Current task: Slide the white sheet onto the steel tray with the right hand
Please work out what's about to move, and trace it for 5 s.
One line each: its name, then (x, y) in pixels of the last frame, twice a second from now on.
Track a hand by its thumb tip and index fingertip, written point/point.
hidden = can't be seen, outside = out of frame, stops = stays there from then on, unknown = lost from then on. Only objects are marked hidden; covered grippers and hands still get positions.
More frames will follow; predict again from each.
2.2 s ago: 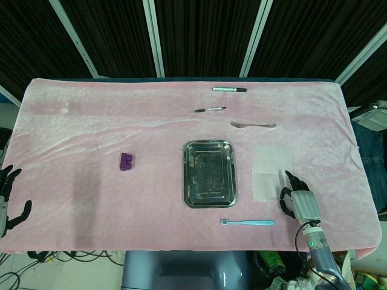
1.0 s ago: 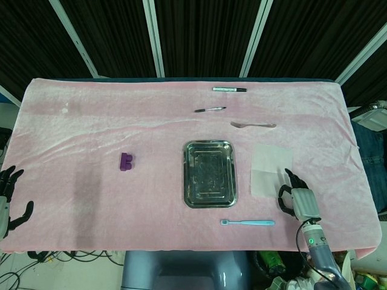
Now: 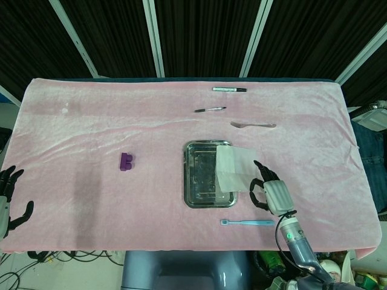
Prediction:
white paper sheet: (236, 170) (228, 172) (220, 172) (217, 172) (214, 171) (212, 171) stops
right robot hand: (252, 193)/(251, 190) (243, 195)/(243, 192) (237, 194)/(236, 192) (231, 195)/(230, 192) (224, 195)/(224, 192) (221, 195)/(221, 192) (223, 196)/(223, 193) (222, 196)/(221, 193) (220, 195)/(219, 192) (220, 196)/(220, 193) (220, 198)/(217, 189)

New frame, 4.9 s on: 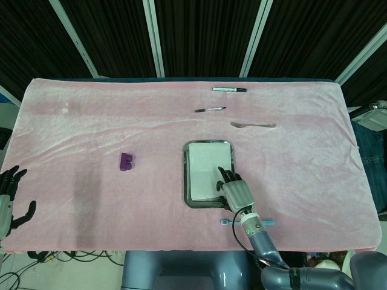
right robot hand: (221, 198)/(218, 190) (220, 199)/(214, 188) (218, 198)/(213, 185) (218, 190)/(210, 166) (214, 187)/(205, 162) (211, 188)/(201, 163) (211, 191)/(201, 166) (211, 193)/(201, 169) (212, 194)/(201, 171) (211, 192)/(201, 168) (215, 185)/(206, 160)

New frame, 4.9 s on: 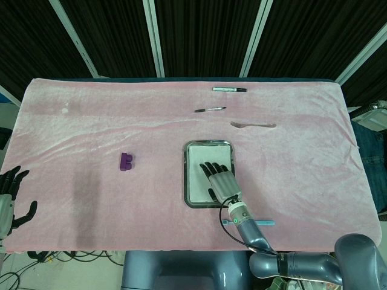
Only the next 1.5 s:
right robot hand: (210, 189)/(200, 164) (250, 181)/(245, 153) (300, 200)/(302, 168) (322, 218)/(327, 186)

